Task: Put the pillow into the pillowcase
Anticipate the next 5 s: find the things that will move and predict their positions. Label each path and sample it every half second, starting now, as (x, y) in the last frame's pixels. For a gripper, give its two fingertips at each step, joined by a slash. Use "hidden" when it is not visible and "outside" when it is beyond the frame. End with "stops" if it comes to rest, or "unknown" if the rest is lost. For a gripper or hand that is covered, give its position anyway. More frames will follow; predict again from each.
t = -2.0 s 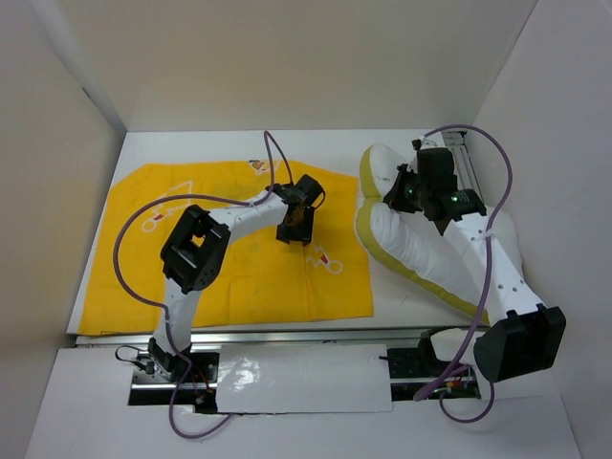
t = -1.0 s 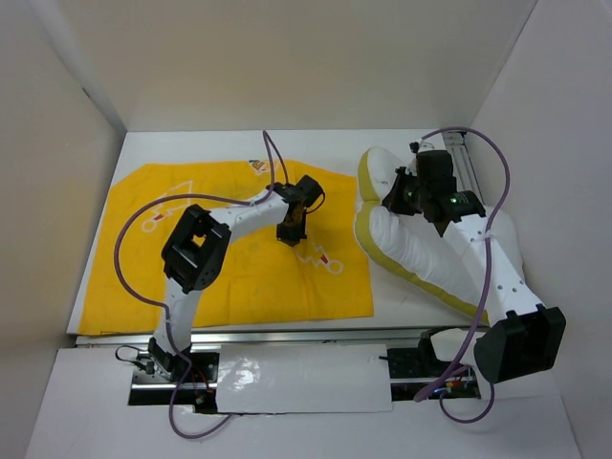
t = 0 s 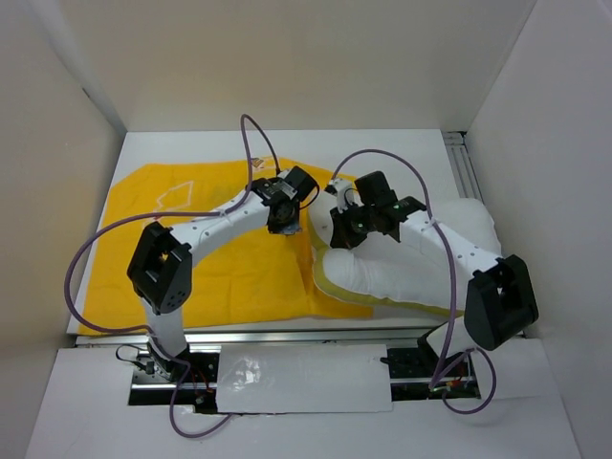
white pillow with yellow band: (404, 250) (382, 242) (369, 226) (359, 208) (352, 205) (352, 205) (352, 205) (352, 205) (352, 205) (350, 203) (354, 211)
robot's left gripper: (287, 232)/(287, 232) (283, 228)/(283, 228) (283, 226)/(283, 226) (283, 227)/(283, 227) (289, 224)/(289, 224) (262, 227)/(295, 227) (237, 185)/(265, 178) (220, 165)/(245, 163) (241, 171)/(256, 175) (248, 177)/(248, 177) (248, 159)/(248, 159)
robot's right gripper: (332, 245)/(332, 245) (312, 254)/(312, 254) (295, 221)/(295, 221) (297, 201)/(297, 201) (275, 211)/(282, 209) (303, 183)/(327, 182) (295, 159)/(316, 148) (287, 171)/(302, 156) (279, 171)/(293, 155) (272, 173)/(276, 168) (283, 182)/(283, 182)

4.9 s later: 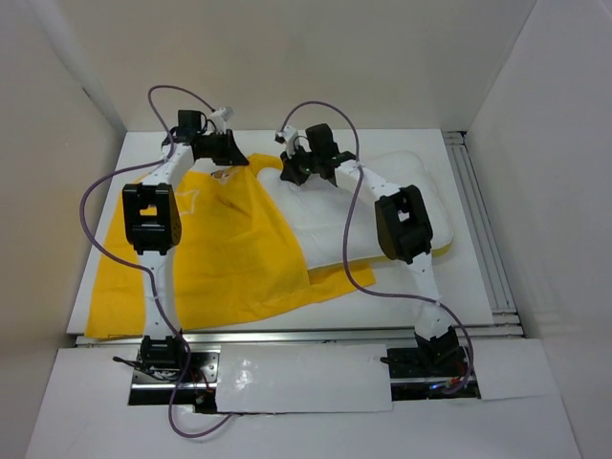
white pillow with yellow band: (355, 209) (347, 226) (347, 228) (348, 232) (349, 236) (349, 236) (349, 236) (348, 235) (345, 233) (342, 229) (341, 228)
yellow pillowcase: (219, 247) (213, 249) (210, 246) (209, 243) (209, 241) (209, 241) (209, 241) (208, 241) (207, 245) (206, 253) (205, 258)
robot's left gripper: (248, 162)/(248, 162) (273, 147)/(273, 147) (271, 138)/(271, 138) (283, 142)/(301, 147) (257, 152)/(285, 154) (246, 278)/(272, 278) (251, 300)/(276, 296) (268, 287)/(268, 287) (292, 282)/(292, 282) (296, 291)/(311, 292) (280, 226)/(312, 222)
robot's right gripper: (281, 179)/(281, 179) (273, 185)/(273, 185) (275, 177)/(275, 177) (263, 183)/(278, 169) (296, 208)/(323, 192) (294, 280)/(312, 253) (296, 274)/(314, 251) (300, 258)/(301, 257) (285, 242)/(285, 242) (285, 250)/(302, 239) (330, 177)/(360, 172)

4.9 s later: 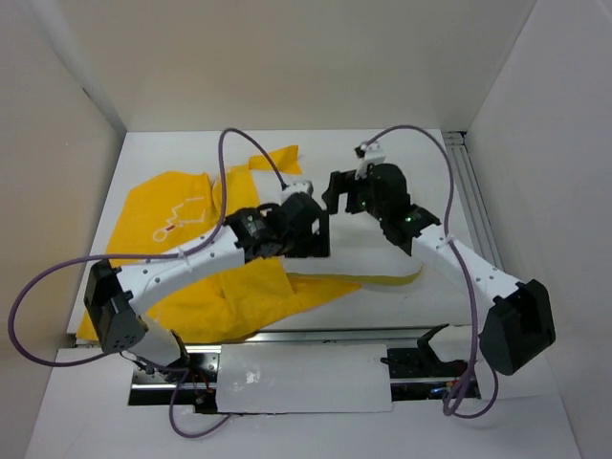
white pillow with yellow band: (341, 228) (341, 228) (341, 228) (334, 234) (325, 243) (304, 265) (308, 270) (311, 274) (313, 277) (316, 279) (321, 273)
yellow pillowcase: (205, 258) (205, 258) (205, 258) (201, 257) (196, 254) (193, 234) (201, 229) (201, 228) (202, 227) (205, 224) (221, 212)
robot's left gripper: (293, 249)/(327, 248) (237, 185)/(265, 178) (241, 199)/(256, 197) (241, 189)/(241, 189) (245, 182)/(245, 182) (263, 174)/(263, 174) (274, 177)/(274, 177) (284, 187)/(284, 187) (287, 173)/(287, 173) (296, 182)/(296, 182) (306, 189)/(306, 189)
robot's right gripper: (323, 196)/(352, 189) (301, 153)/(326, 142) (282, 171)/(302, 157) (274, 196)/(284, 179) (281, 197)/(281, 197) (279, 207)/(279, 207) (292, 206)/(295, 203) (299, 198)/(317, 186) (300, 196)/(300, 196) (290, 192)/(290, 192) (302, 173)/(302, 173)

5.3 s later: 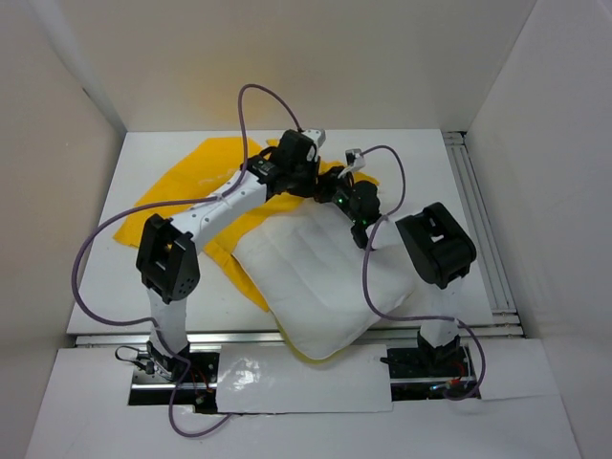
yellow pillowcase: (229, 205) (229, 205) (227, 205) (224, 206) (239, 207) (240, 208) (241, 210) (244, 206) (248, 202) stops
robot's left gripper: (317, 193)/(317, 193) (310, 181)/(310, 181) (311, 178)/(311, 178) (315, 181)/(315, 181) (325, 190)/(325, 190) (331, 196)/(331, 196) (330, 197)/(330, 197) (321, 203)/(345, 213) (268, 222)/(298, 224) (207, 298)/(235, 283) (219, 290)/(243, 276)
robot's right gripper: (303, 176)/(303, 176) (310, 184)/(330, 183) (324, 213)/(346, 205) (317, 215)/(317, 215) (318, 203)/(318, 203) (322, 206)/(322, 206) (312, 208)/(313, 207) (323, 197)/(329, 194) (331, 184)/(356, 179) (279, 271)/(302, 248) (276, 283)/(296, 259)

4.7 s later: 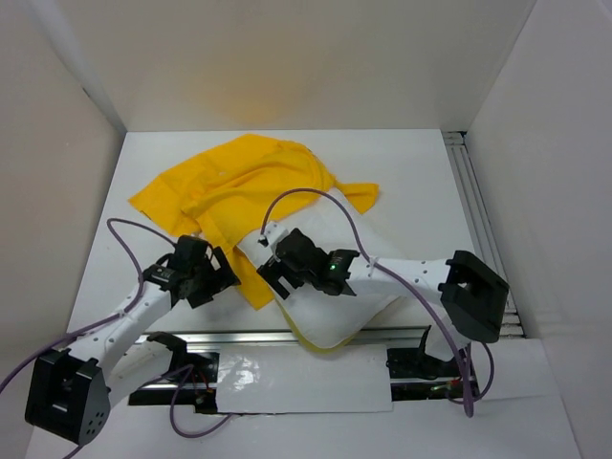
white pillow with yellow band: (328, 263) (328, 262) (328, 261) (324, 247) (323, 244) (323, 250) stops
yellow pillowcase: (248, 202) (248, 202) (248, 202) (234, 203) (224, 215) (219, 227) stops
robot's left gripper: (213, 297)/(238, 281) (226, 287)/(245, 276) (247, 280)/(247, 280) (274, 276)/(274, 276) (300, 300)/(300, 300) (300, 303)/(325, 313) (276, 230)/(311, 228) (259, 198)/(290, 201) (253, 188)/(282, 194) (258, 189)/(281, 194) (262, 186)/(262, 186)
robot's right gripper: (276, 282)/(297, 257) (286, 269)/(287, 267) (286, 262)/(286, 262) (273, 231)/(273, 231) (272, 223)/(272, 223) (278, 240)/(308, 225) (335, 213)/(366, 206) (335, 187)/(359, 175) (325, 194)/(346, 181) (323, 197)/(342, 184) (310, 203)/(327, 188)

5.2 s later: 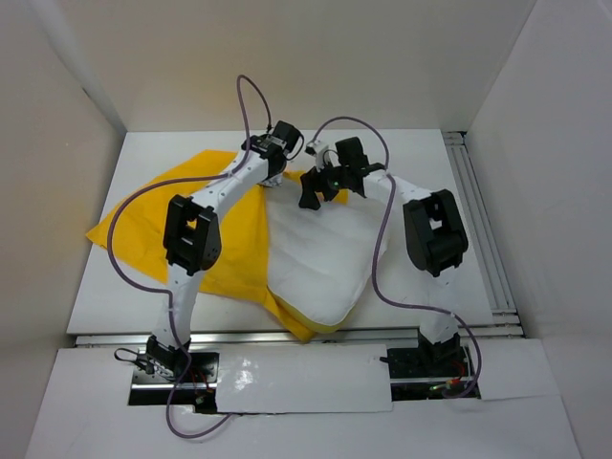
white pillow with yellow band: (322, 253) (318, 260) (321, 265) (330, 276) (332, 272) (326, 267) (323, 269) (321, 272) (320, 275) stops
yellow pillowcase: (216, 230) (215, 223) (237, 208) (246, 212) (260, 209) (271, 201) (272, 202) (271, 207) (271, 211) stops
robot's left gripper: (261, 184)/(261, 184) (270, 162)/(270, 162) (310, 178)/(310, 178) (333, 217)/(333, 217) (333, 194)/(333, 194) (340, 201)/(340, 201) (347, 224)/(347, 224) (363, 255)/(363, 255) (332, 216)/(332, 216) (330, 217)/(330, 217) (335, 210)/(335, 210)
robot's right gripper: (300, 206)/(314, 192) (304, 209)/(304, 209) (304, 198)/(304, 198) (323, 201)/(323, 201) (323, 200)/(323, 200) (328, 188)/(328, 188) (335, 198)/(335, 198) (341, 198)/(341, 198) (330, 196)/(349, 199) (345, 243)/(370, 242) (344, 251)/(344, 251)

